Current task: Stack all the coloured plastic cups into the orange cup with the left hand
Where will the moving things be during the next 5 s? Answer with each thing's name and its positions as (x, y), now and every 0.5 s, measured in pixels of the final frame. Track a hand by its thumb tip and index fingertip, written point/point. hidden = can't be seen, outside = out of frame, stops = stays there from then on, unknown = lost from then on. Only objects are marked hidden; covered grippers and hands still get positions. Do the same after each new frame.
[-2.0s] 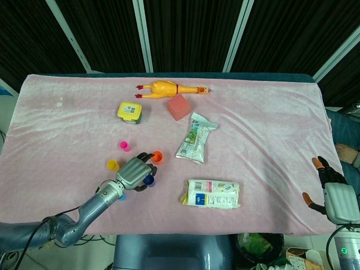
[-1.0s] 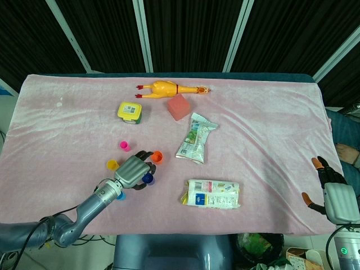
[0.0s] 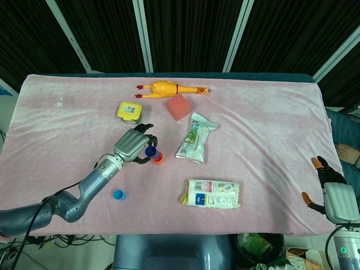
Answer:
yellow plastic cup: hidden hidden hidden (113, 165) (113, 165) (113, 165) (113, 165) (113, 165) (119, 161) (135, 149) (149, 147)
left robot hand: (150, 157)/(155, 146) (153, 159)/(159, 147) (148, 165)/(165, 139) (132, 168)/(147, 141) (105, 177)/(119, 150) (104, 177)/(116, 153) (107, 174)/(116, 155) (110, 172)/(116, 159) (118, 166)/(122, 155) (134, 155)/(138, 143) (147, 153)/(152, 141)

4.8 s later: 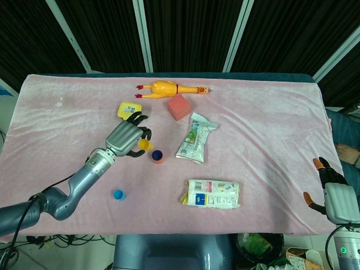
yellow plastic cup: (146, 145) (153, 150) (156, 152) (157, 154) stops
left robot hand: (145, 151)/(148, 140) (151, 155)/(156, 144) (154, 158)/(159, 147) (151, 158)/(162, 143) (141, 161)/(155, 143) (125, 176)/(139, 158) (116, 191)/(130, 173) (113, 199)/(128, 181) (114, 204)/(127, 188) (115, 199)/(124, 188) (117, 197)/(124, 188)

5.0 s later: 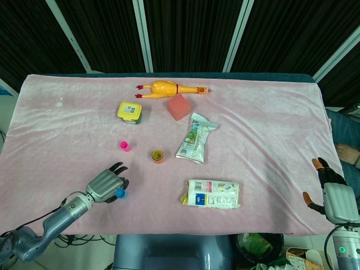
light blue plastic cup: (121, 194) (126, 169) (137, 150) (152, 146) (155, 149) (157, 151) (157, 154) stops
left robot hand: (117, 197)/(124, 188) (122, 173)/(129, 164) (133, 154)/(139, 145) (148, 149)/(154, 140) (151, 152)/(158, 143) (153, 154)/(159, 145) (151, 156)/(160, 143) (135, 156)/(145, 140) (121, 153)/(129, 138) (119, 152)/(126, 138) (122, 151)/(128, 140)

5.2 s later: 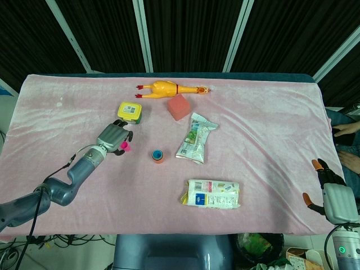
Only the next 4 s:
pink plastic cup: (125, 146) (124, 145) (136, 144) (149, 147) (155, 151) (156, 153) stops
left robot hand: (124, 151)/(129, 141) (125, 149)/(128, 140) (137, 148)/(140, 140) (150, 152)/(153, 143) (155, 156)/(159, 147) (153, 157)/(160, 144) (147, 156)/(164, 133) (96, 160)/(107, 129) (48, 192)/(47, 157)

